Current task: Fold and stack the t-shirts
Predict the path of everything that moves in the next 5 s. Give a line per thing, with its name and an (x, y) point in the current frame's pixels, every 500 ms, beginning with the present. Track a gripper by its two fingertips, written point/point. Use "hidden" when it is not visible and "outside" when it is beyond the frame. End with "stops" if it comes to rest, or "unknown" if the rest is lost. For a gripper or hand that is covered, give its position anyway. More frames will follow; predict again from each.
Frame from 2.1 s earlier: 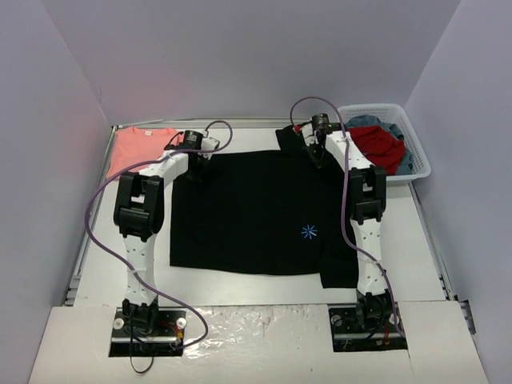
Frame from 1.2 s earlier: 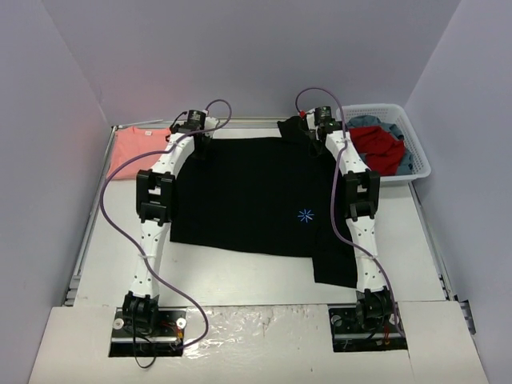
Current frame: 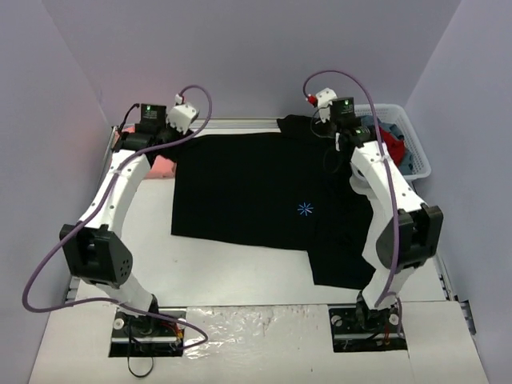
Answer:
left gripper: (166, 158)/(180, 156) (176, 202)/(188, 194) (179, 215)/(195, 203) (181, 217)/(197, 205) (182, 219)/(199, 207) (183, 220)/(195, 211) (182, 219)/(186, 216) (174, 214)/(177, 211) (165, 215)/(169, 213) (157, 217)/(161, 214) (155, 214)/(159, 211)
right gripper: (330, 148)/(344, 147) (334, 207)/(348, 209) (332, 210)/(347, 213) (332, 210)/(348, 213) (333, 210)/(348, 213) (333, 210)/(348, 213) (333, 210)/(348, 213) (334, 210)/(350, 213) (332, 212)/(348, 219) (329, 213)/(345, 223) (322, 202)/(328, 205)

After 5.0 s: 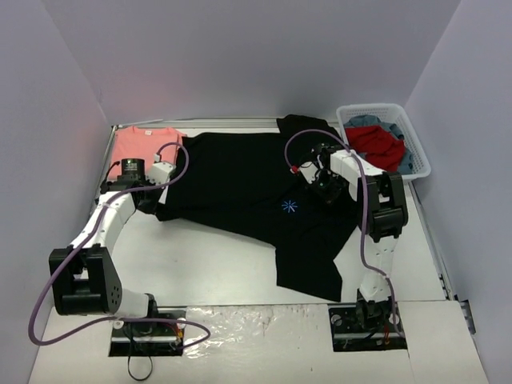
black t-shirt: (267, 192) (264, 186) (263, 184) (263, 184) (263, 184) (263, 184) (264, 184) (264, 183) (263, 181) (266, 183) (264, 190)
left gripper: (154, 214)/(158, 211) (150, 197)/(154, 195) (149, 194)/(153, 192) (150, 199)/(154, 197) (150, 201)/(154, 198) (150, 201)/(154, 198) (151, 201)/(155, 199) (151, 202)/(155, 199) (149, 204)/(153, 201) (146, 216)/(150, 213) (147, 239)/(151, 236)
right gripper: (322, 202)/(327, 204) (320, 185)/(325, 187) (315, 202)/(327, 208) (297, 237)/(322, 248) (280, 260)/(311, 272) (275, 271)/(307, 278) (285, 273)/(303, 276) (298, 268)/(303, 268) (323, 237)/(328, 237) (347, 234)/(352, 234) (352, 236)/(357, 235)

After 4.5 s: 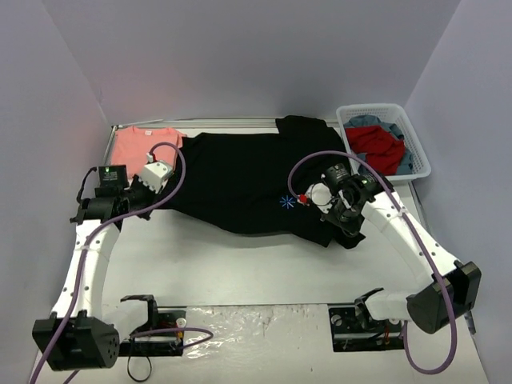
left gripper: (146, 216)/(150, 213) (147, 239)/(151, 235) (148, 238)/(152, 236) (150, 220)/(154, 218) (156, 211)/(164, 204) (159, 220)/(173, 207) (157, 240)/(173, 225) (157, 247)/(173, 230) (157, 249)/(174, 231) (158, 250)/(174, 232) (164, 248)/(179, 231)
right gripper: (347, 234)/(352, 234) (352, 236)/(357, 235) (347, 209)/(352, 208) (336, 176)/(340, 175) (322, 166)/(333, 172) (318, 172)/(338, 189) (331, 194)/(352, 215) (333, 203)/(352, 225) (350, 212)/(359, 220) (364, 221)/(368, 223) (369, 226)/(373, 228)

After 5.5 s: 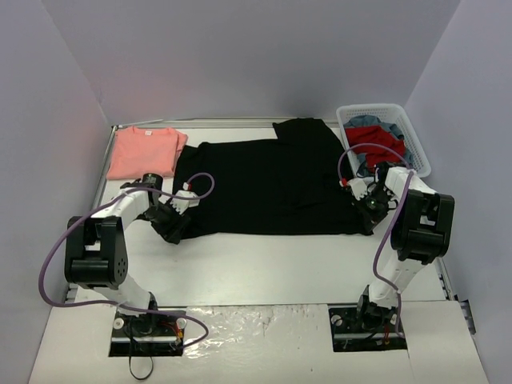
black t-shirt: (268, 185) (268, 185) (269, 185) (270, 184) (270, 178) (270, 172) (263, 142) (262, 185) (261, 219) (256, 164) (262, 153)
left gripper: (175, 244)/(189, 226) (178, 246)/(191, 228) (166, 234)/(174, 225) (155, 219)/(159, 217) (154, 190)/(158, 187) (154, 161)/(158, 158) (133, 146)/(137, 141) (123, 167)/(128, 160) (131, 181)/(136, 176) (125, 147)/(130, 142) (124, 155)/(128, 149)
right gripper: (368, 228)/(372, 230) (367, 229)/(371, 230) (371, 227)/(375, 229) (374, 220)/(378, 221) (374, 180)/(378, 182) (374, 140)/(378, 143) (381, 116)/(385, 120) (389, 137)/(393, 142) (378, 146)/(382, 150) (381, 105)/(385, 110) (390, 124)/(394, 129)

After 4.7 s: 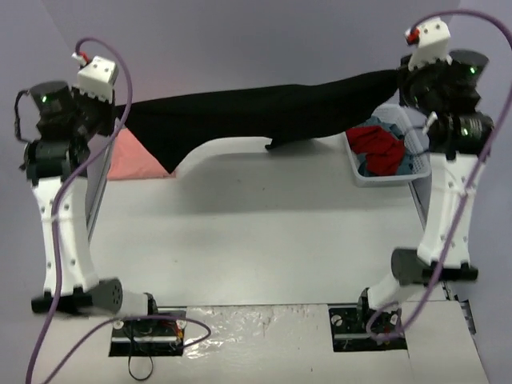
black t-shirt: (254, 115) (268, 184) (278, 234) (278, 229) (274, 191) (273, 202) (272, 214) (265, 207) (265, 204) (267, 202) (268, 200)
left gripper: (112, 117)/(117, 110) (133, 186)/(138, 181) (148, 236)/(152, 231) (151, 231)/(155, 226) (158, 161)/(162, 158) (138, 167)/(142, 163) (117, 173)/(122, 167) (140, 156)/(144, 152) (146, 182)/(154, 175) (146, 221)/(160, 209) (152, 237)/(169, 224)
right gripper: (398, 75)/(402, 81) (384, 164)/(388, 168) (372, 226)/(376, 230) (367, 212)/(371, 216) (354, 129)/(358, 133) (388, 134)/(392, 139) (423, 139)/(426, 145) (369, 116)/(373, 121) (355, 140)/(363, 151) (352, 177)/(365, 198) (346, 196)/(362, 220)

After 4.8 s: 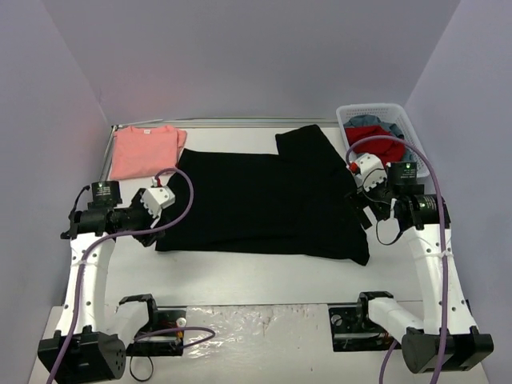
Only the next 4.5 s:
black t-shirt: (268, 200) (268, 200) (268, 200) (268, 199) (269, 205) (270, 215) (270, 223) stops
left gripper: (146, 246)/(163, 232) (164, 218)/(180, 210) (178, 205)/(187, 201) (181, 197)/(185, 195) (177, 202)/(181, 200) (174, 204)/(183, 195) (175, 188)/(189, 163) (173, 185)/(183, 174) (176, 184)/(186, 179) (178, 180)/(183, 177)
right gripper: (350, 201)/(366, 228) (338, 186)/(353, 204) (335, 186)/(344, 193) (336, 187)/(340, 189) (338, 191)/(342, 192) (337, 186)/(345, 193) (331, 160)/(346, 179) (326, 149)/(338, 168) (323, 150)/(335, 169) (327, 160)/(334, 168)

